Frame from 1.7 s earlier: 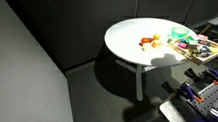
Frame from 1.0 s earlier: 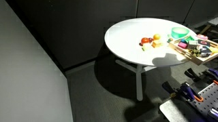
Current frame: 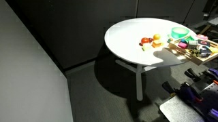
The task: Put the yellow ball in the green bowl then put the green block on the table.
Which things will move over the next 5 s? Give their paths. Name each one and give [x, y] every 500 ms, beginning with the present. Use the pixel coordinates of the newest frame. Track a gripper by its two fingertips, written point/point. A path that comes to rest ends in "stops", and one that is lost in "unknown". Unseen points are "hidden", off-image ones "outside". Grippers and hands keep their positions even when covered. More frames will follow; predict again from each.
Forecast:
gripper: [217, 14]/[206, 20] [204, 17]/[194, 22] [204, 18]/[194, 23] [202, 22]/[193, 27] [195, 26]/[187, 31] [187, 26]/[180, 29] [181, 26]/[174, 29] [176, 31]/[169, 34] [175, 34]/[168, 37] [173, 36]/[166, 39] [172, 36]/[165, 40]

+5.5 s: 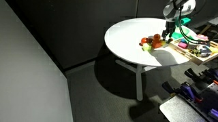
yellow ball: [162, 43] [162, 43] [162, 43] [162, 43] [162, 43] [162, 43] [162, 43] [162, 43] [163, 42] [163, 42] [165, 39]
gripper: [170, 37]/[164, 41] [169, 38]/[163, 41] [168, 38]/[162, 42] [168, 38]/[162, 42] [168, 38]/[162, 42] [167, 39]/[161, 42] [167, 39]/[161, 42] [167, 39]/[161, 42] [166, 41]/[161, 43] [166, 41]/[162, 43] [168, 38]/[164, 40]

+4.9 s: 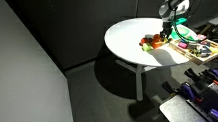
yellow ball: [164, 40] [167, 35] [173, 29] [177, 28] [182, 26] [183, 26] [183, 33] [182, 33] stops
gripper: [167, 39]/[163, 41] [170, 35]/[166, 36] [177, 29]/[172, 31] [183, 28]/[178, 29] [186, 27]/[180, 28] [187, 24]/[181, 26] [189, 23]/[180, 25] [185, 24]/[177, 26] [184, 24]/[175, 26] [186, 23]/[177, 25] [188, 25]/[180, 27]

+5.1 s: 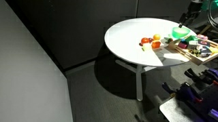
gripper: [189, 25]/[180, 27] [193, 26]/[184, 28] [199, 23]/[189, 26] [199, 20]/[190, 23] [200, 22]/[190, 25] [205, 26]/[194, 29] [206, 30]/[196, 33] [205, 31]/[195, 34] [200, 31]/[192, 35] [198, 33]/[190, 37] [195, 37]/[190, 39]

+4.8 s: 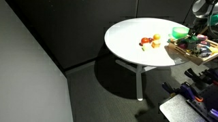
green block: [191, 40] [191, 39] [187, 37] [181, 36] [175, 35] [171, 35] [168, 38] [166, 42] [168, 47] stops
gripper: [196, 36]/[190, 39] [194, 36]/[190, 38] [191, 33]/[186, 35] [184, 33]/[180, 35] [178, 32]/[174, 34] [173, 32]/[168, 34] [169, 34]/[164, 36] [168, 37]/[164, 40] [170, 37]/[163, 41] [171, 35]/[164, 39] [172, 33]/[165, 36]

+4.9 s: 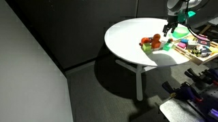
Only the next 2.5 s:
gripper: [172, 33]/[165, 36] [175, 32]/[168, 35] [181, 33]/[173, 36] [186, 31]/[179, 34] [191, 26]/[183, 30] [196, 21]/[187, 25]

